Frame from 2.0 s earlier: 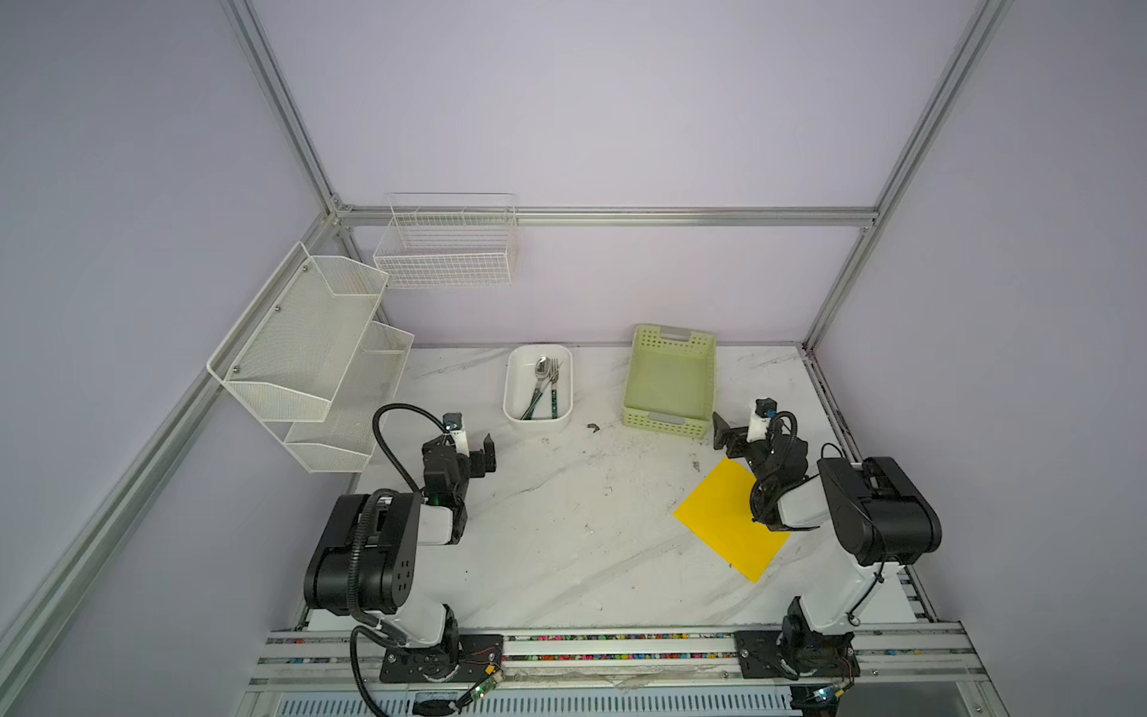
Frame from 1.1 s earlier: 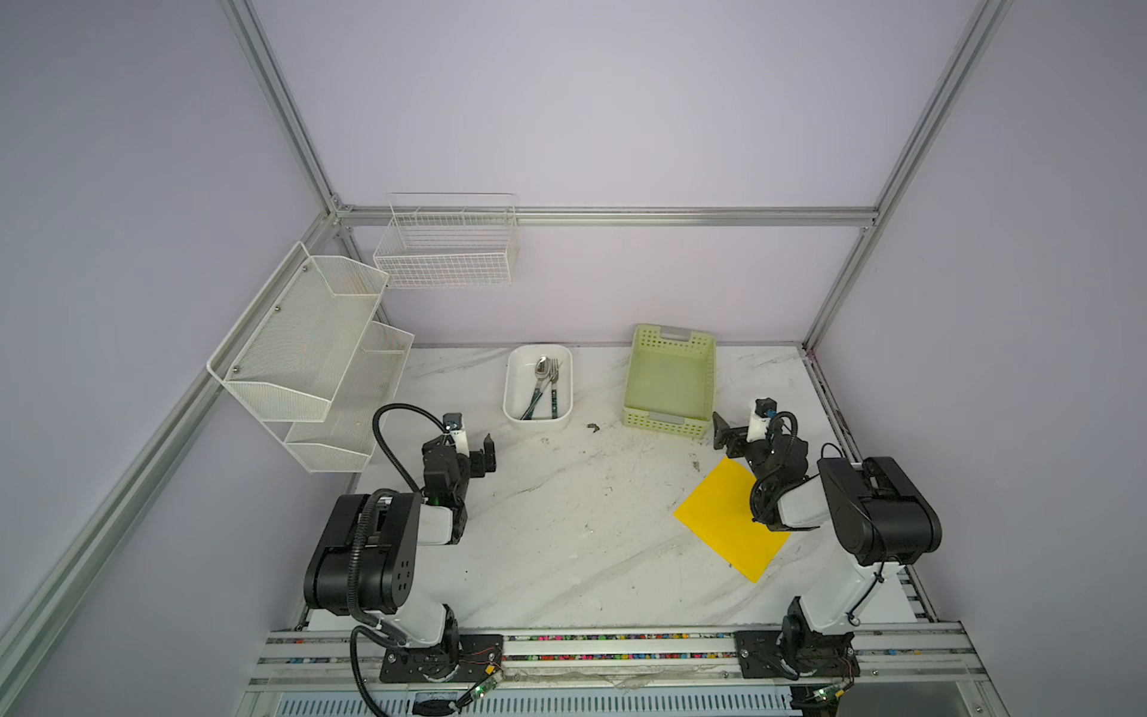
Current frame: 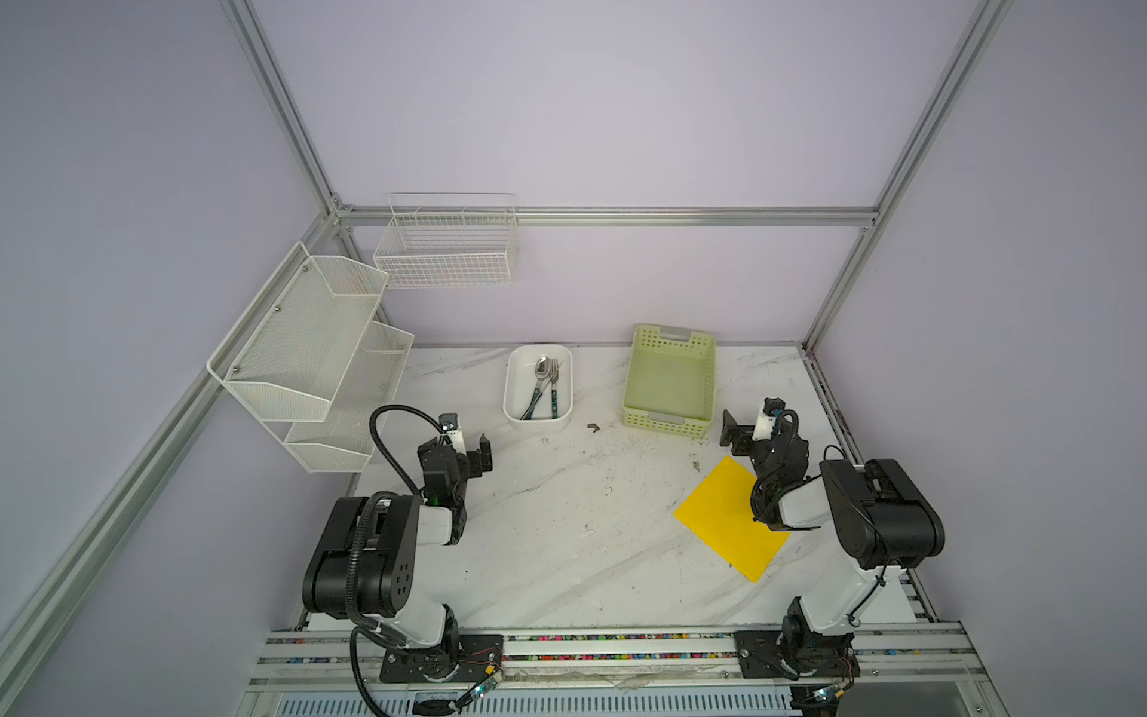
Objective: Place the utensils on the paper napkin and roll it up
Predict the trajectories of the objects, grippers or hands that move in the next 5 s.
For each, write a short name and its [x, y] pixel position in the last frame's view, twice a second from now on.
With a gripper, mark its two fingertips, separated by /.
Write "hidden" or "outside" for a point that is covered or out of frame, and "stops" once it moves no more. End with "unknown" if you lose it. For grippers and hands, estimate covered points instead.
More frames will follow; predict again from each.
yellow paper napkin: [740, 516] [740, 516] [740, 516] [740, 516] [740, 516] [706, 513] [659, 508] [616, 503] [601, 495] [617, 488] [630, 485]
robot's left gripper: [439, 438]/[482, 437] [436, 418]/[481, 413] [456, 406]/[500, 406] stops
robot's right gripper: [725, 412]/[765, 412] [735, 373]/[772, 375] [699, 425]/[722, 430] [678, 481]/[701, 490] [672, 508]/[696, 516] [653, 510]/[675, 518] [599, 513]/[620, 521] [557, 497]/[576, 505] [545, 488]/[563, 497] [561, 474]/[580, 484] [618, 465]/[641, 474]

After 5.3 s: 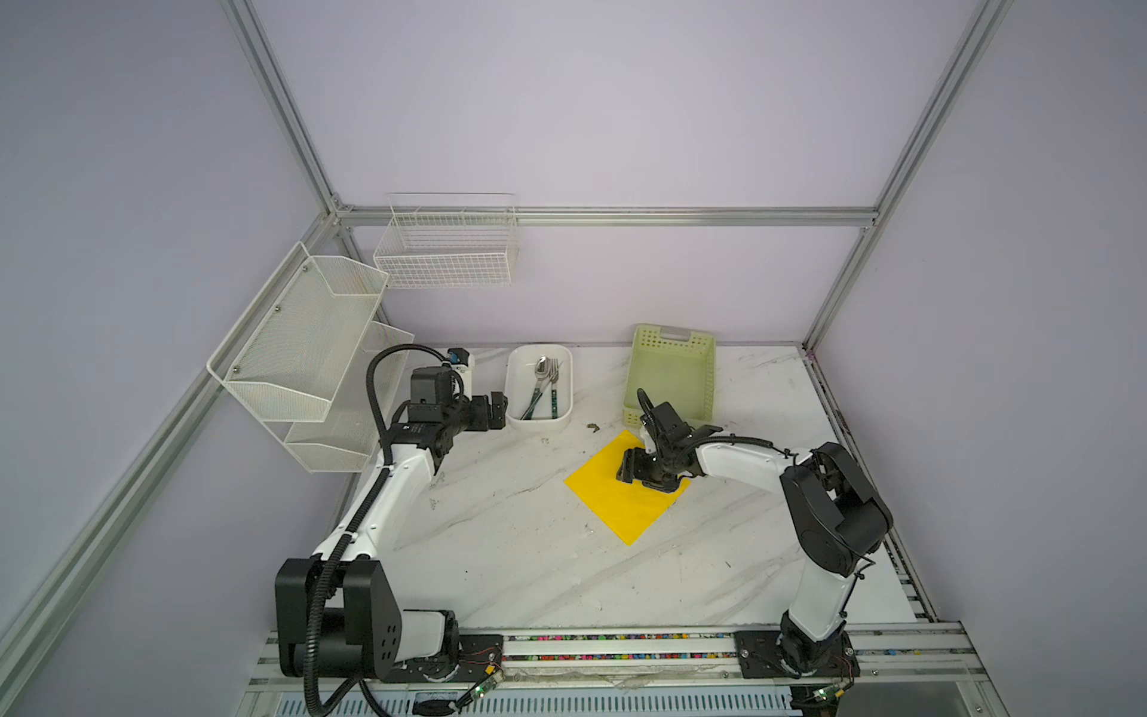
yellow paper napkin: [629, 486] [606, 502] [610, 505] stops
robot's left gripper: [463, 400]/[506, 401] [463, 400]/[506, 401] [464, 403]/[506, 403] [467, 408]/[508, 408] [483, 419]/[516, 414] [514, 386]/[535, 386] [525, 380]/[535, 381] [532, 390]/[540, 391] [533, 392]/[541, 393] stops
robot's right gripper: [618, 477]/[643, 484] [596, 493]/[622, 498] [604, 500]/[631, 506] [605, 496]/[632, 502] [625, 440]/[650, 449] stops

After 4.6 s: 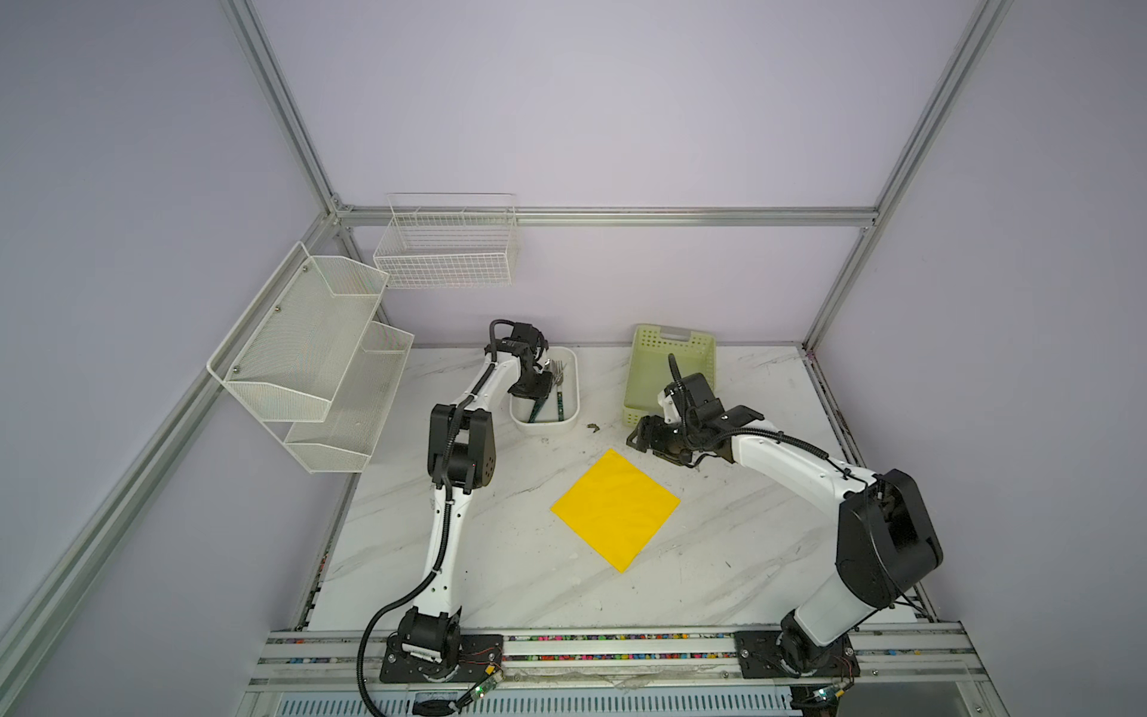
teal-handled spoon: [541, 391] [540, 389] [539, 370] [547, 364] [560, 364] [571, 375] [573, 380] stops
robot's left gripper: [540, 395]/[545, 395] [541, 394]/[543, 394] [539, 359]/[541, 360] [545, 357]/[547, 357] [563, 367]/[565, 367] [574, 378]/[577, 378] [575, 383]/[578, 382] stops
robot's right gripper: [629, 441]/[652, 450] [629, 439]/[651, 448] [620, 417]/[639, 425] [607, 401]/[619, 408] [583, 389]/[592, 394] [573, 395]/[581, 400] stops

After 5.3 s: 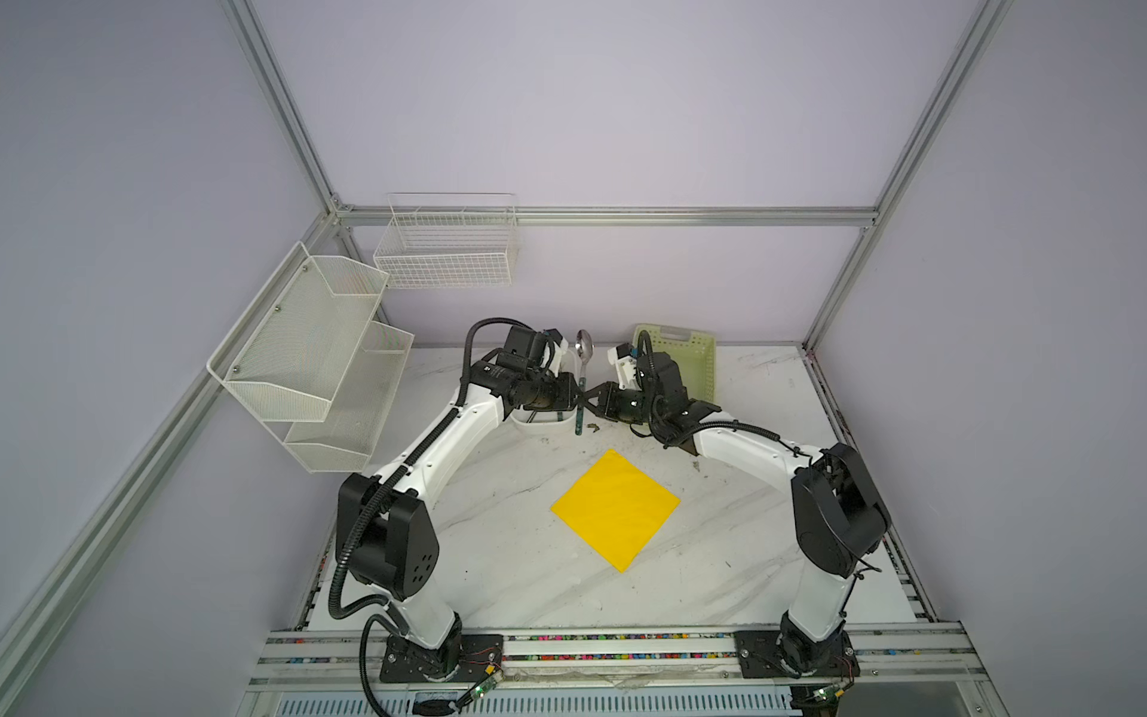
teal-handled spoon: [582, 382] [582, 389] [581, 391] [580, 392] [584, 402] [595, 421] [604, 475] [597, 484] stops
robot's left gripper: [572, 397]/[583, 397] [575, 398]/[587, 397] [577, 396]/[588, 395] [582, 394]/[589, 393] [585, 395]/[588, 394] [598, 425]/[602, 425] [608, 474]/[611, 474] [599, 487]/[602, 486] [599, 500]/[602, 499] [601, 488]/[605, 488] [602, 488]/[605, 488]
robot's right gripper: [577, 399]/[579, 400] [580, 406]/[582, 406] [579, 407]/[581, 407] [576, 409]/[578, 409] [578, 408]/[584, 409] [660, 381]/[666, 383] [701, 379]/[708, 382] stops

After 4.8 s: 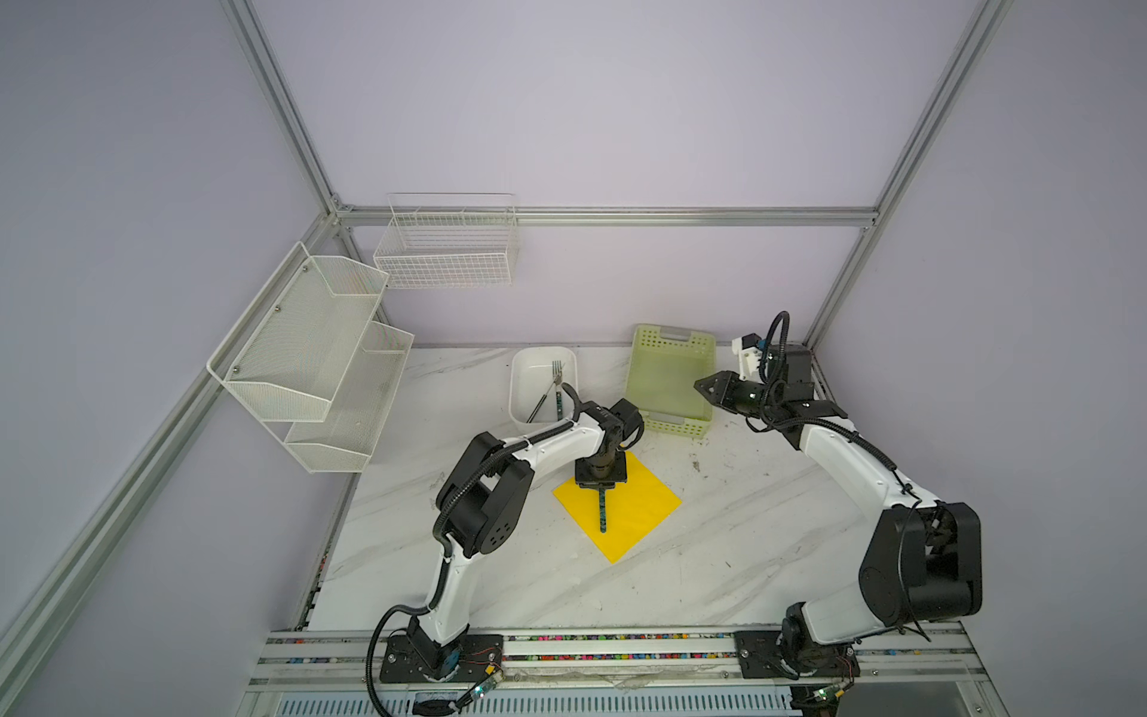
robot's left gripper: [601, 488]/[605, 487] [600, 488]/[603, 488] [598, 483]/[602, 483] [600, 477]/[604, 477] [601, 486]/[604, 486] [604, 480]/[608, 480] [604, 483]/[608, 483] [603, 483]/[609, 484] [603, 483]/[609, 484] [601, 468]/[610, 469] [573, 423]/[584, 423]

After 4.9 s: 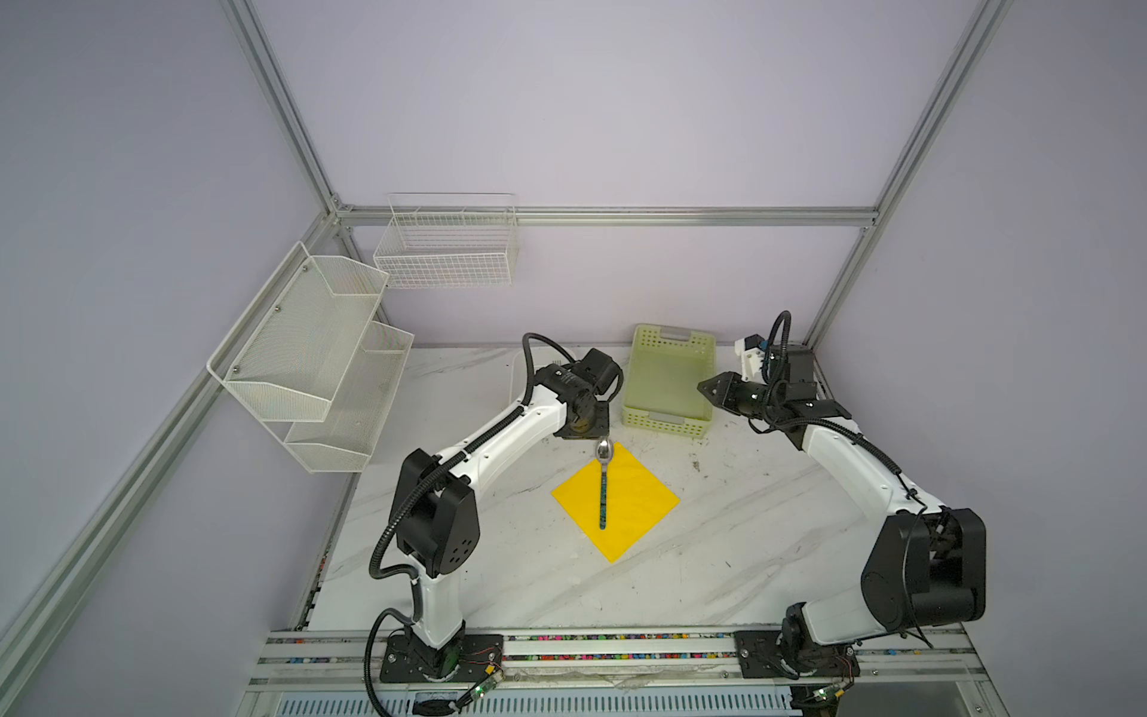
teal-handled fork: hidden [559, 391] [559, 391] [559, 391] [559, 391] [559, 391] [563, 386] [571, 375] [572, 375] [574, 391] [591, 428]
robot's left gripper: [582, 430]/[592, 430] [542, 412]/[552, 413] [543, 396]/[552, 396] [552, 396]/[561, 395] [554, 397]/[563, 395] [557, 397]/[561, 396] [563, 393]/[565, 392] [570, 372]/[572, 371] [574, 366]/[576, 365] [572, 390]/[575, 390] [592, 431]/[595, 431]
robot's right gripper: [699, 386]/[706, 388] [685, 372]/[692, 375] [679, 367]/[686, 370] [678, 370]/[686, 373] [678, 373]/[686, 376] [677, 372]/[686, 376] [678, 371]/[687, 374] [678, 371]/[687, 374] [678, 374]/[686, 377] [688, 375]/[697, 378] [705, 374]/[715, 376]

